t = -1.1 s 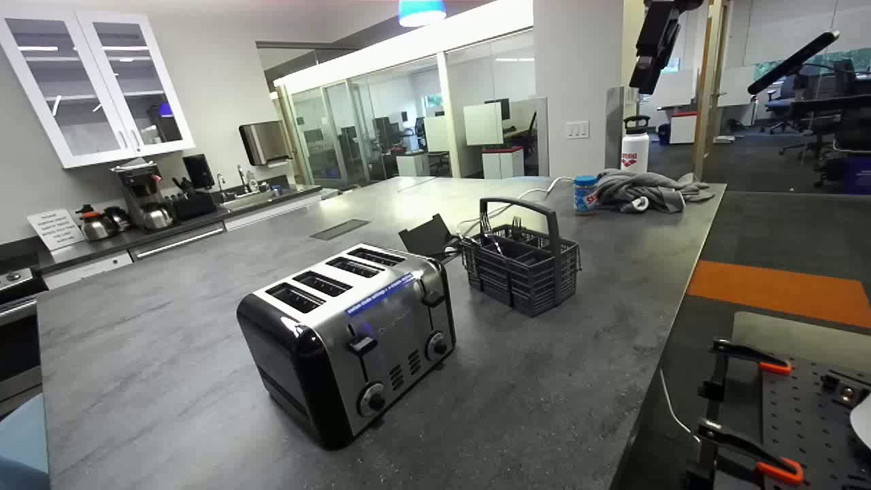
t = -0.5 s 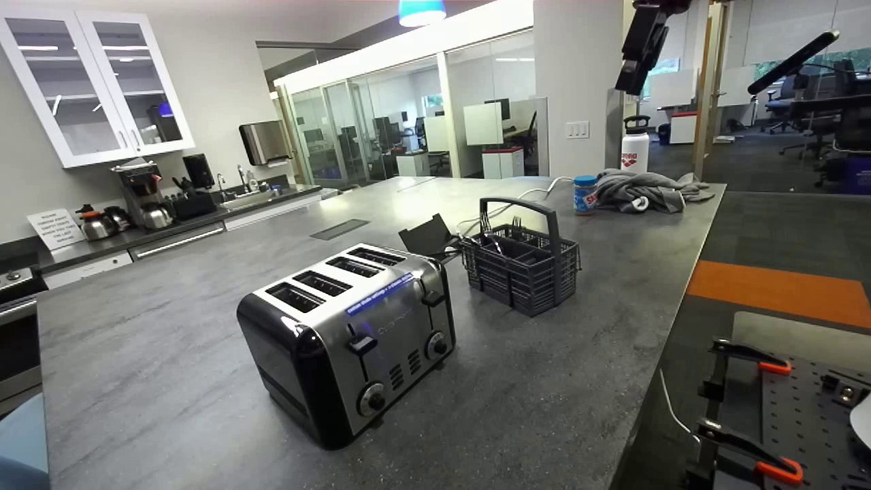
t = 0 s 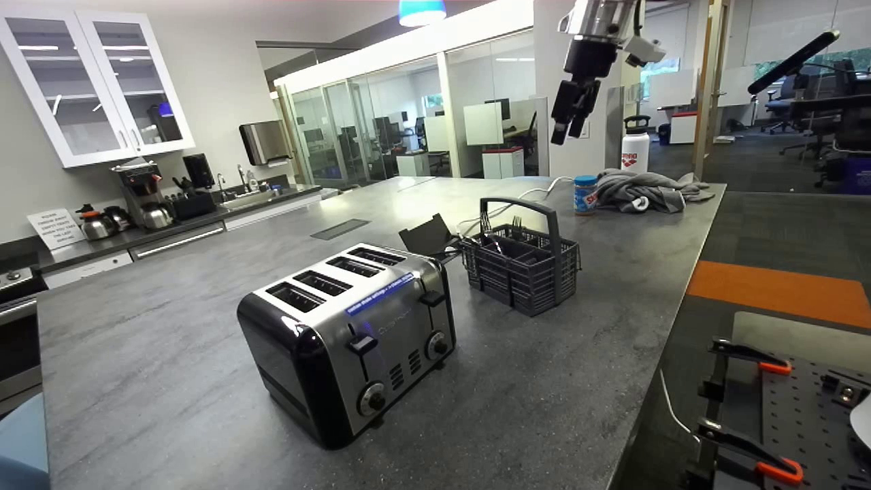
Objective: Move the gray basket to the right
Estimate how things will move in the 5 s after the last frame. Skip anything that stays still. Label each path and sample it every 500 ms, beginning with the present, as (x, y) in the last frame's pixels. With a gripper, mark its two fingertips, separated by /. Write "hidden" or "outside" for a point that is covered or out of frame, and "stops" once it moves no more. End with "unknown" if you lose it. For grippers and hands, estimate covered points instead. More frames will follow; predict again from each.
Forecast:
gray cutlery basket: (521, 263) (521, 263) (521, 263) (521, 263) (521, 263) (521, 263) (524, 250) (532, 232) (554, 207) (576, 194) (575, 198)
gripper: (573, 135)/(558, 142) (545, 161)/(523, 169) (531, 178)/(506, 186) (532, 190)/(506, 199) (529, 200)/(510, 207) (521, 206)/(516, 208) (523, 204)/(517, 207) (535, 174)/(531, 175) (568, 150)/(566, 152) (584, 141)/(583, 142) (583, 147)/(582, 148)

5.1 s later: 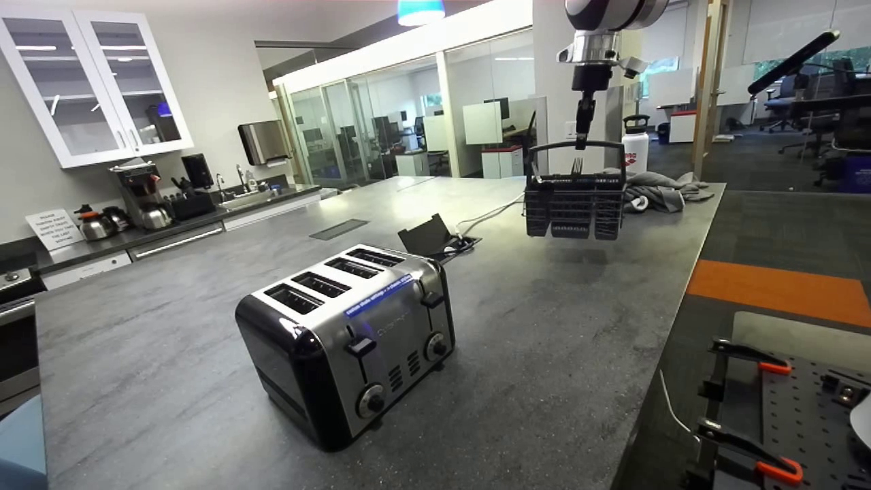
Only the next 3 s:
gripper: (580, 148)/(580, 150) (569, 153)/(568, 155) (564, 162)/(565, 163) (566, 169)/(567, 171) (565, 167)/(567, 170) (560, 130)/(562, 137) (573, 110)/(561, 120)

